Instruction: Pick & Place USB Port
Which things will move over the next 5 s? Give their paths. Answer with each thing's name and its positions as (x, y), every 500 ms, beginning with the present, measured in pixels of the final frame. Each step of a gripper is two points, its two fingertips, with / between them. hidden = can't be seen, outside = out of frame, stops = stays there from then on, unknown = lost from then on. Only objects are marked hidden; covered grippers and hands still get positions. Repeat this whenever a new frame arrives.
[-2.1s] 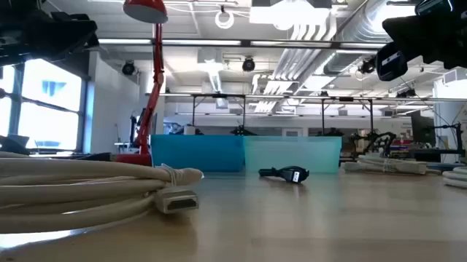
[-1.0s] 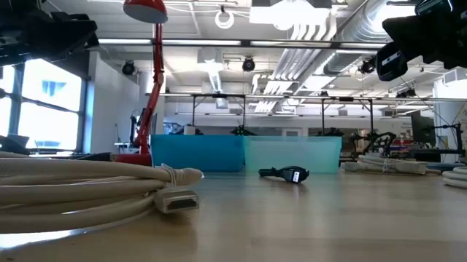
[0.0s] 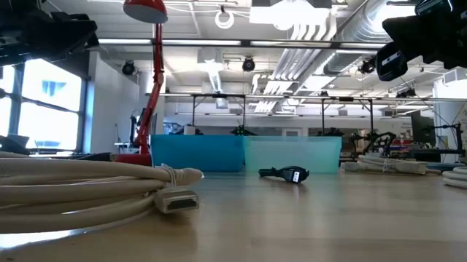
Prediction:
robot's left gripper: (93, 33)/(93, 33) (99, 36)/(99, 36) (102, 31)/(102, 31) (113, 46)/(113, 46) (110, 51)/(110, 51) (113, 61)/(113, 61) (120, 65)/(120, 65) stops
robot's right gripper: (385, 23)/(385, 23) (382, 24)/(382, 24) (381, 19)/(381, 19) outside outside (341, 10)/(347, 6) (331, 22)/(337, 14) (334, 26)/(337, 26) (383, 90)/(388, 88) (381, 132)/(382, 130) (381, 145)/(382, 145)

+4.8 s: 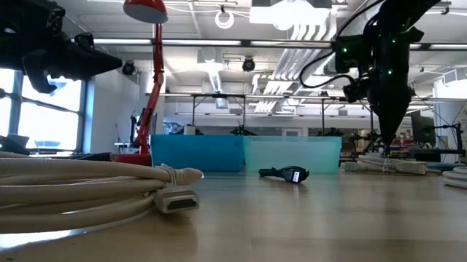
white coiled cable: (387, 165) (387, 165) (387, 165) (387, 161) (371, 127) (313, 48) (260, 28) (246, 17) (243, 8) (244, 2) (251, 3)
robot's left gripper: (120, 65)/(120, 65) (120, 65)/(120, 65) (120, 66)/(120, 66) (116, 64)/(116, 64) (113, 63)/(113, 63) (114, 63)/(113, 63) (116, 20)/(116, 20) (115, 9)/(114, 9) outside outside outside
robot's right gripper: (385, 145)/(386, 145) (373, 149)/(377, 148) (379, 167)/(385, 163) (380, 174)/(381, 173) (377, 138)/(378, 137) (304, 41)/(305, 42) (253, 17)/(253, 18) outside outside outside outside

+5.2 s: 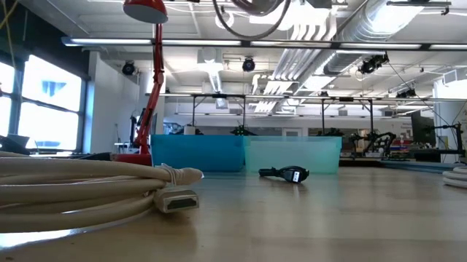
white coiled cable: (253, 3) (253, 3) (252, 1) (252, 5) (232, 31) (210, 64) (207, 96) (210, 121) (211, 131) (209, 134) (207, 138)
robot's left gripper: outside outside outside outside (223, 9)/(222, 10) (198, 55)/(198, 57) (194, 88)/(194, 89) (202, 120)/(202, 121) (201, 120)/(201, 122) (205, 120)/(204, 128) (205, 115)/(202, 122)
robot's right gripper: outside outside outside outside outside (288, 11)/(292, 10) (289, 12)/(293, 11) (289, 12)/(293, 12) (289, 12)/(293, 12) (292, 15)/(295, 15) (294, 17)/(297, 17)

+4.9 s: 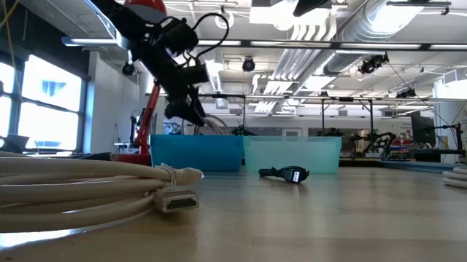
white coiled cable: (13, 163) (13, 163) (13, 163) (13, 163) (13, 163) (16, 160) (10, 165) (16, 164) (52, 126) (136, 31) (183, 58)
robot's left gripper: (205, 117)/(203, 125) (197, 95)/(190, 99) (101, 93)/(80, 84) (28, 96)/outside outside outside outside outside outside (123, 40)/(122, 40) (176, 69)/(176, 70)
robot's right gripper: (294, 17)/(297, 17) (297, 20)/(300, 20) (299, 22)/(302, 21) (297, 19)/(298, 19) (287, 6)/(286, 9) (287, 1)/(285, 7) outside/(285, 6) outside/(286, 6) (293, 3)/(289, 10) (293, 4)/(290, 10) (294, 9)/(293, 15)

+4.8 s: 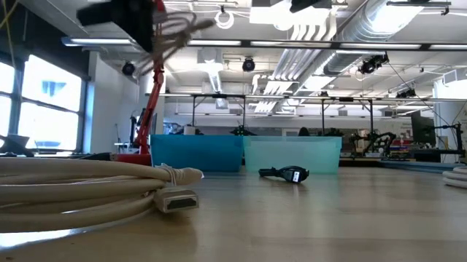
white coiled cable: (169, 41) (203, 84) (207, 132) hidden hidden hidden hidden hidden hidden hidden hidden
robot's left gripper: (155, 53)/(154, 53) (191, 88)/(190, 88) (198, 137)/(198, 137) (189, 157)/(189, 157) (191, 133)/(186, 132) (159, 108)/(148, 104) (116, 91)/(100, 92) (84, 118)/(77, 118) (87, 142)/(81, 143) (107, 139)/(103, 142) (98, 144)/(92, 145)
robot's right gripper: (293, 6)/(291, 13) (299, 17)/(299, 21) (299, 18)/(299, 22) (301, 20)/(301, 23) (304, 22)/(303, 25) (310, 28)/(310, 30) (314, 33)/(313, 35) (307, 48)/(305, 49) (301, 42)/(300, 44) stops

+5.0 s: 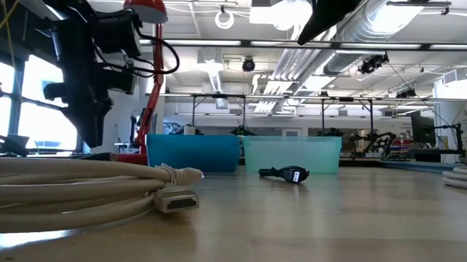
black bundled cable: (85, 161) (85, 161) (85, 161) (86, 161) (87, 161) (89, 160) (104, 152) (175, 39) hidden hidden hidden
robot's left gripper: (98, 144)/(92, 145) (90, 145)/(83, 146) (85, 154)/(79, 157) (83, 162)/(77, 164) (88, 164)/(83, 168) (79, 176)/(78, 176) (110, 153)/(110, 154) (184, 44)/(184, 44) outside outside outside
robot's right gripper: (300, 41)/(299, 44) (301, 41)/(299, 44) (301, 41)/(300, 44) (301, 40)/(300, 44) (301, 40)/(300, 44) (303, 37)/(301, 42) (302, 37)/(301, 41) (292, 25)/(290, 30) outside outside outside

